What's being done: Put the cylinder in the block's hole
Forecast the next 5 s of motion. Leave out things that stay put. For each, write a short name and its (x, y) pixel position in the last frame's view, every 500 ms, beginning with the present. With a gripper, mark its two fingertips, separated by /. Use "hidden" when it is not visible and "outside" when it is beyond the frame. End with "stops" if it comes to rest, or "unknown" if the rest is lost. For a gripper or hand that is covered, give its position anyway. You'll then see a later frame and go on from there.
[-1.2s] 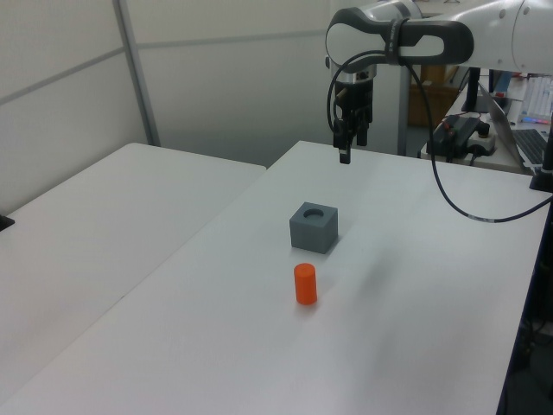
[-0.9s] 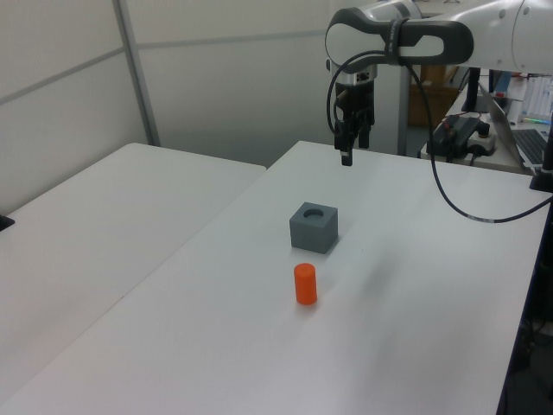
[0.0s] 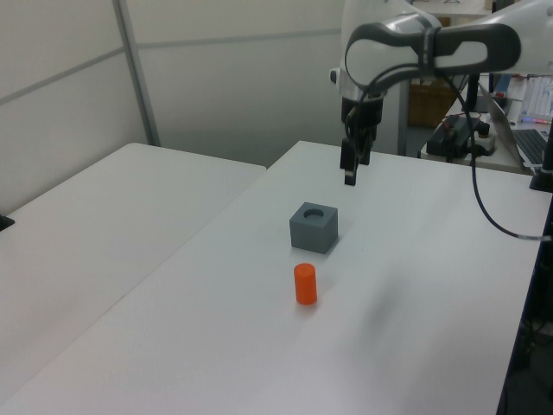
orange cylinder: (305, 284) (305, 284) (305, 284) (296, 271) (294, 213) (305, 195) (317, 195) (317, 196) (315, 199) (314, 204) (313, 206)
gripper: (363, 166)/(350, 185) (332, 226)/(322, 250) (316, 258)/(308, 284) (302, 266)/(297, 280) (292, 196)/(282, 207) (321, 178)/(309, 187) (323, 182)/(311, 191) (322, 184)/(311, 193) (321, 187)/(310, 196) (320, 189)/(309, 198) (326, 177)/(306, 194)

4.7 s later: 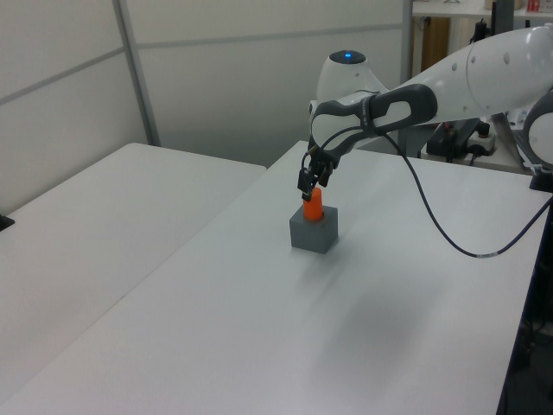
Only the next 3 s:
gripper: (322, 186)/(307, 199) (332, 169)/(312, 185) (337, 163)/(320, 183) stops

